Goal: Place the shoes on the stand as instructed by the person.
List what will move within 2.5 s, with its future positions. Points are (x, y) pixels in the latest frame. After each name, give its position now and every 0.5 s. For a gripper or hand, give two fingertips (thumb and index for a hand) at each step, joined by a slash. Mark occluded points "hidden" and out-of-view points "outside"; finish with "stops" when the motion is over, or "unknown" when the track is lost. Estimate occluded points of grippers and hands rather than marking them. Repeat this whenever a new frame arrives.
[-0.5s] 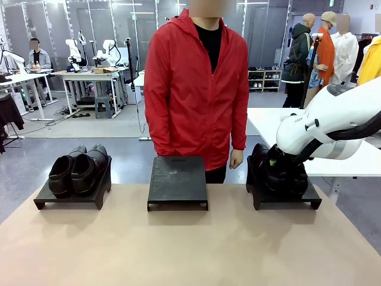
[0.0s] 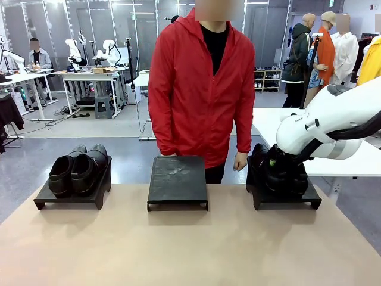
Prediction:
human hand on the left: (176, 170)/(172, 174) (158, 175)/(154, 179) (143, 175)/(139, 179) (127, 175)/(123, 179) (138, 177)/(134, 181) (146, 178)/(142, 182)
human hand on the right: (235, 169)/(238, 171) (220, 169)/(224, 171) (211, 171)/(214, 174) (202, 174)/(205, 176) (206, 177)/(209, 179) (210, 179)/(213, 182)
robot's right gripper: (296, 164)/(272, 163) (318, 163)/(295, 157) (378, 201)/(366, 182) outside outside outside

